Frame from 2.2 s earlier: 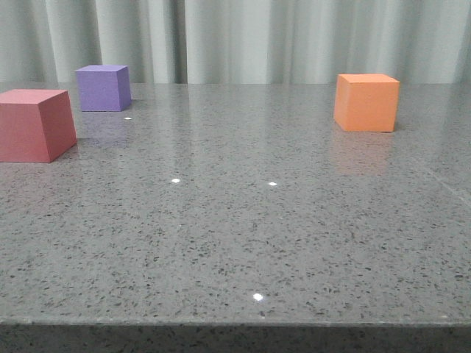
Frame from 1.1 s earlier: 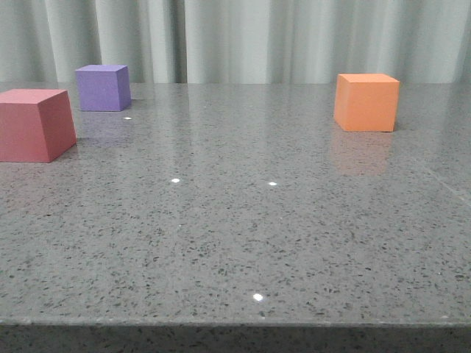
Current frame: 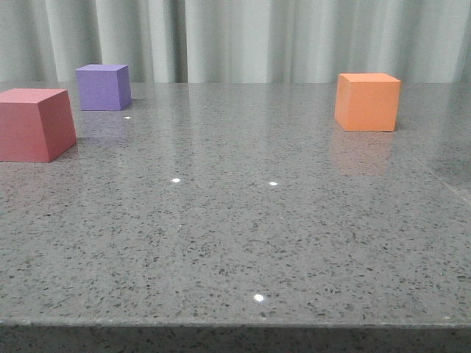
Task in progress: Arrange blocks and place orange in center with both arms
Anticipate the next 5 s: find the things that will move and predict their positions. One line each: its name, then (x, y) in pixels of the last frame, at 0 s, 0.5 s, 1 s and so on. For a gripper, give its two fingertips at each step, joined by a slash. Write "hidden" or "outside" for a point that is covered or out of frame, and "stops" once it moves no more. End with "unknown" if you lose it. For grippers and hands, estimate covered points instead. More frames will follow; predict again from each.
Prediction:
orange block: (367, 102) (367, 102) (369, 101) (337, 100) (255, 99) (205, 100) (202, 103) stops
robot's right gripper: outside (368, 28)/(419, 36) (348, 90)/(393, 95) (321, 70)/(358, 77) (216, 68)/(255, 72) (186, 92)/(225, 96) (193, 54)/(245, 60) outside outside outside outside

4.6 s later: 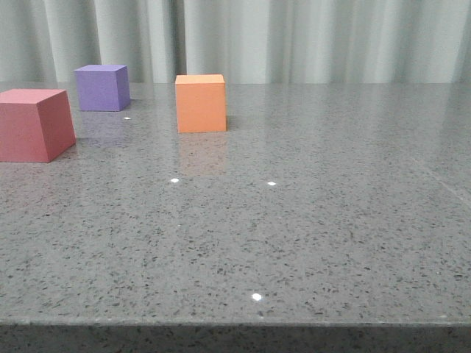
orange block: (202, 103) (202, 103) (202, 103) (202, 103) (202, 103) (202, 103) (202, 103) (202, 103) (202, 103) (201, 103) (182, 67)
robot's left gripper: outside outside outside outside outside outside outside outside (181, 44)/(235, 37) (183, 89)/(234, 86) (189, 71)/(223, 69)

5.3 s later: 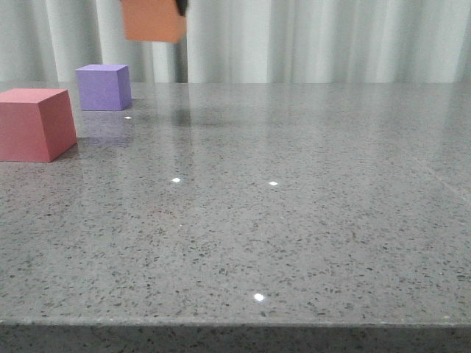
orange block: (154, 14) (79, 31) (74, 81) (71, 102) stops
robot's left gripper: outside (70, 19)/(105, 22) (66, 70)/(100, 71) (55, 92)/(102, 91) outside outside outside outside outside outside outside

